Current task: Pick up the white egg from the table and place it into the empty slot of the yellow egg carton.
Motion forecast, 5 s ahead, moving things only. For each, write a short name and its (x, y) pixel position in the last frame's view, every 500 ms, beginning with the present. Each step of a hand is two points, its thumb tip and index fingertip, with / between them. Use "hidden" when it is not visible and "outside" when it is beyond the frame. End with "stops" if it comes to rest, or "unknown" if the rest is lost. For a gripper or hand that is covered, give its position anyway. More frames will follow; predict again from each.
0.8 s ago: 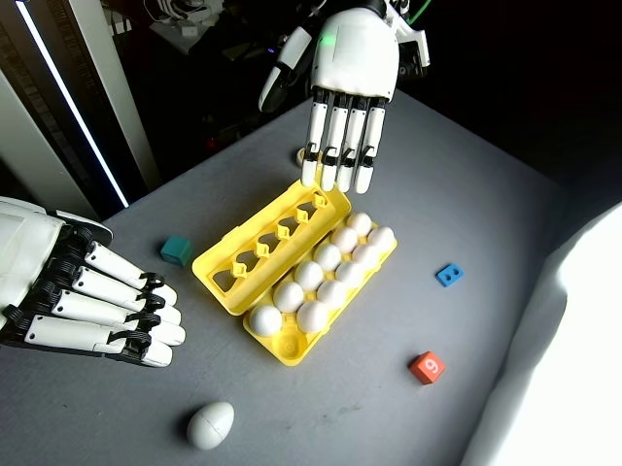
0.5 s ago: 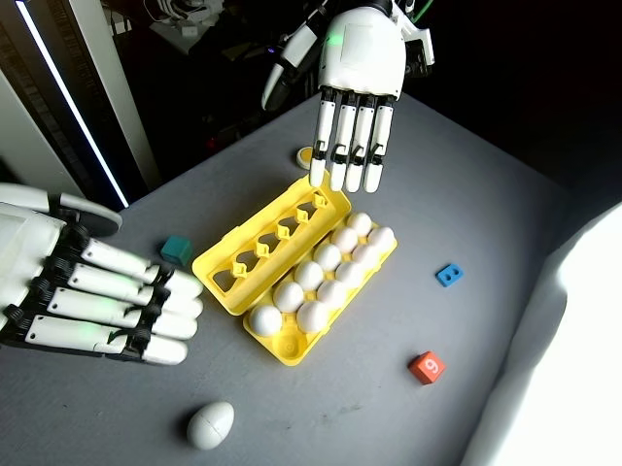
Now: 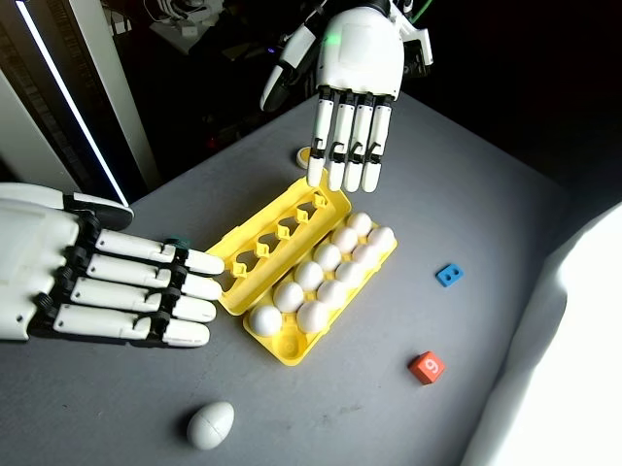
white egg: (210, 425) (210, 425) (210, 425) (210, 425) (210, 425) (211, 425) (212, 425) (246, 391) (289, 348) (300, 330) (306, 321)
left robot hand: (132, 216)/(223, 266) (131, 250)/(236, 347) (162, 321)/(240, 408) (189, 365)/(244, 446) (198, 387)/(237, 454) (198, 401)/(232, 448) (198, 408)/(232, 442) (232, 372)/(267, 407) (273, 329)/(308, 366) (285, 312)/(318, 348) (293, 301)/(323, 335)
right robot hand: (264, 110)/(313, 185) (251, 106)/(293, 183) (251, 107)/(293, 185) (252, 108)/(295, 185) (255, 110)/(298, 186) (256, 110)/(300, 186) stops

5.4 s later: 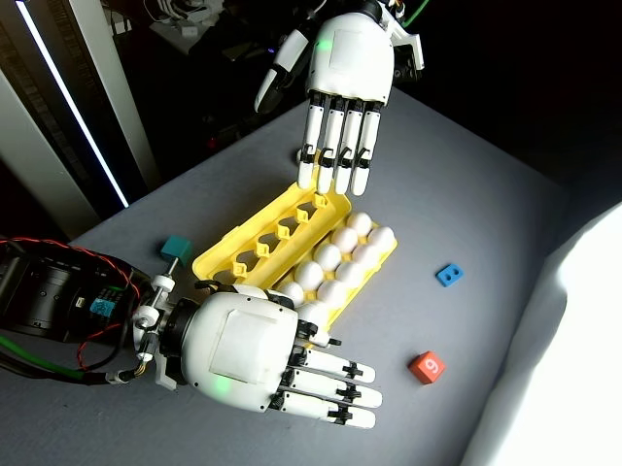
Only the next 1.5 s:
left robot hand: (285, 313)/(315, 343) (300, 294)/(324, 340) (274, 293)/(319, 353) (212, 294)/(264, 362)

